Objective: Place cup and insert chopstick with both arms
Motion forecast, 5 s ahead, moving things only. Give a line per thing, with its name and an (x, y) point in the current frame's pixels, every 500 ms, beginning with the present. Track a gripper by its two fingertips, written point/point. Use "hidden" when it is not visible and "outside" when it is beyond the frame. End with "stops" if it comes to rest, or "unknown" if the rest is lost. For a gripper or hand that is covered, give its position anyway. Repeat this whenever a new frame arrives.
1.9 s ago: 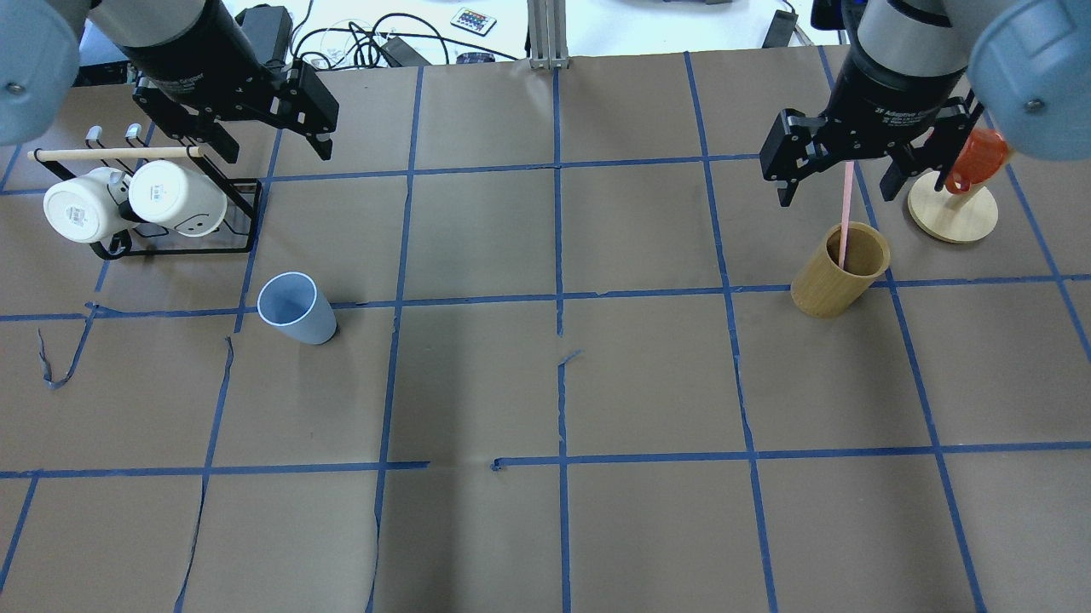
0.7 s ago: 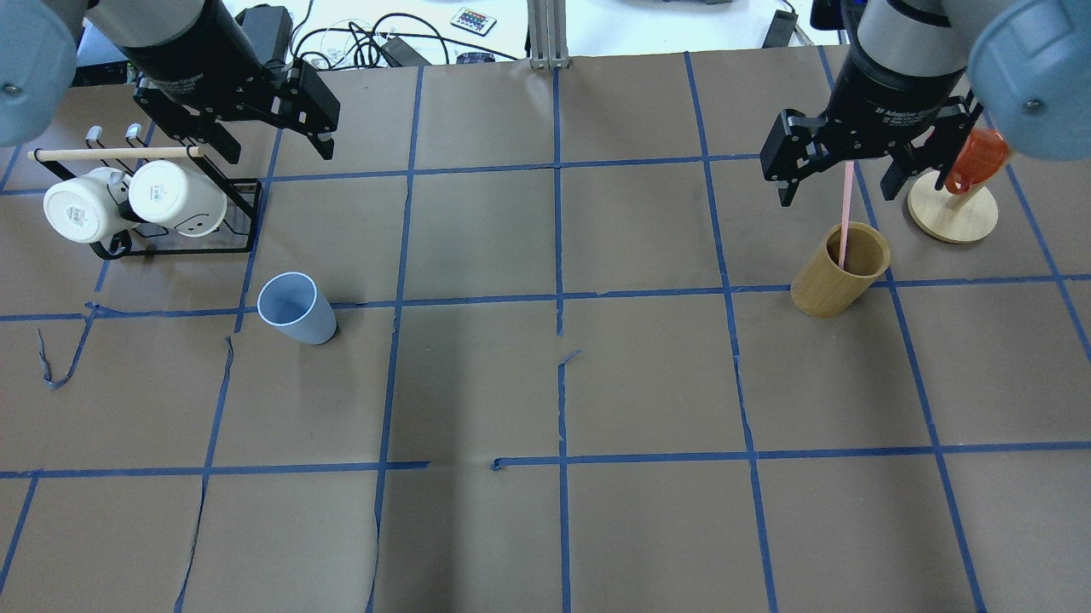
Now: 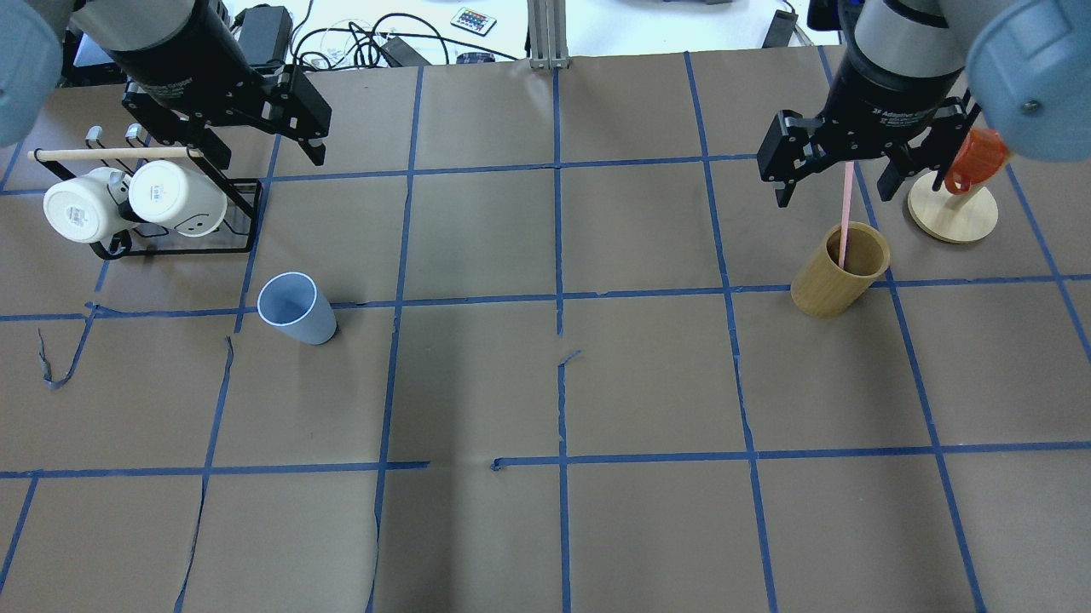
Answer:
light blue cup: (298, 308) (298, 308) (298, 308) (298, 308) (298, 308) (313, 296) (352, 265) (391, 234) (448, 207) (524, 186) (546, 196)
pink chopstick: (844, 226) (844, 226) (844, 226) (844, 226) (844, 226) (844, 226) (844, 226) (844, 226) (847, 225) (853, 224) (862, 199)
robot's left gripper: (230, 163)/(316, 158) (230, 165)/(317, 159) (206, 202)/(288, 200) (191, 272)/(263, 266) (228, 280)/(290, 274) (240, 303)/(300, 296) (267, 306)/(280, 304) (315, 264)/(318, 264) (436, 193)/(439, 192) (505, 182)/(508, 181) (520, 202)/(523, 201)
robot's right gripper: (783, 200)/(876, 195) (783, 200)/(876, 196) (783, 199)/(877, 195) (788, 179)/(879, 175) (805, 168)/(891, 161) (812, 188)/(887, 175) (820, 189)/(875, 179) (830, 180)/(866, 173) (844, 176)/(854, 175) (852, 165)/(859, 164) (864, 134)/(871, 132)

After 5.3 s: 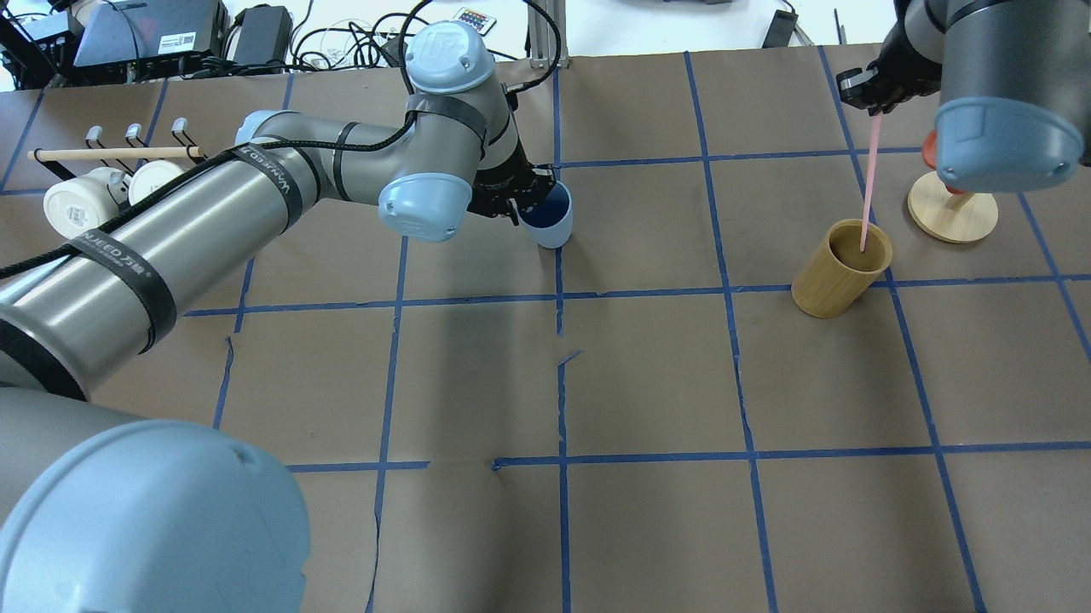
pink chopstick: (869, 177) (869, 167) (815, 140) (728, 118) (635, 125) (563, 133) (561, 142) (569, 160) (575, 174) stops
robot's left gripper: (517, 216)/(521, 214) (491, 197)/(525, 187) (349, 169)/(420, 159) (238, 180)/(318, 172) (228, 176)/(311, 163) (235, 179)/(318, 166) (238, 181)/(322, 168) (238, 184)/(322, 171) (241, 183)/(324, 170) (252, 183)/(336, 172) (254, 184)/(338, 173)
robot's right gripper: (875, 109)/(882, 107) (878, 87)/(885, 86) (857, 50)/(865, 49) (717, 36)/(725, 36) (597, 68)/(604, 68) (568, 64)/(575, 64) (562, 63)/(569, 63) (562, 71)/(569, 72) (539, 69)/(593, 70) (593, 60)/(672, 60) (735, 146)/(819, 140)

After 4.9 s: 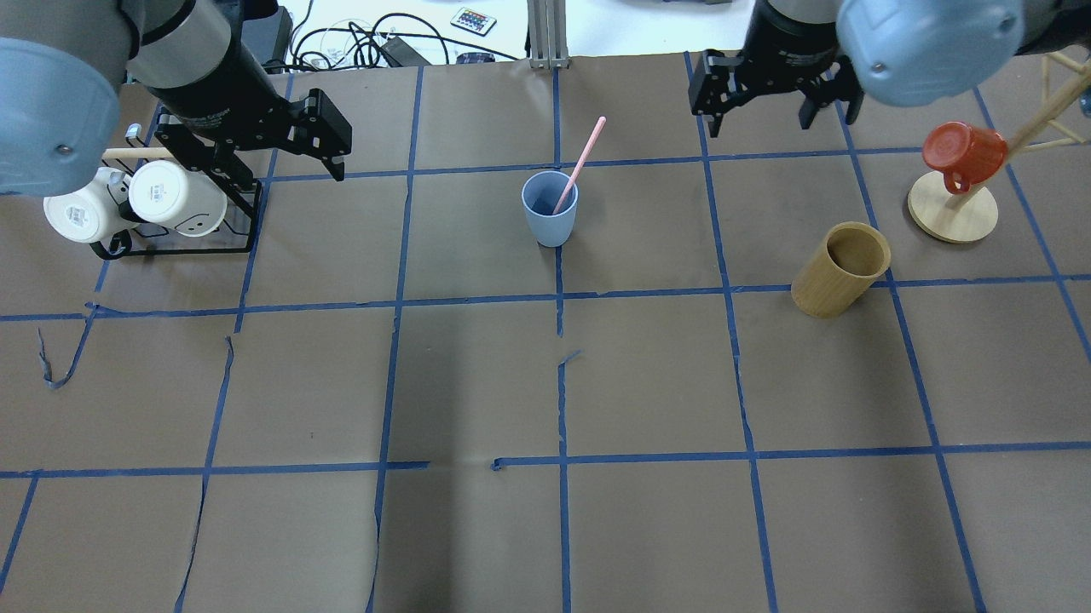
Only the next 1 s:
robot's right gripper: (714, 128)/(797, 123) (775, 214)/(866, 207) (766, 223)/(856, 218)

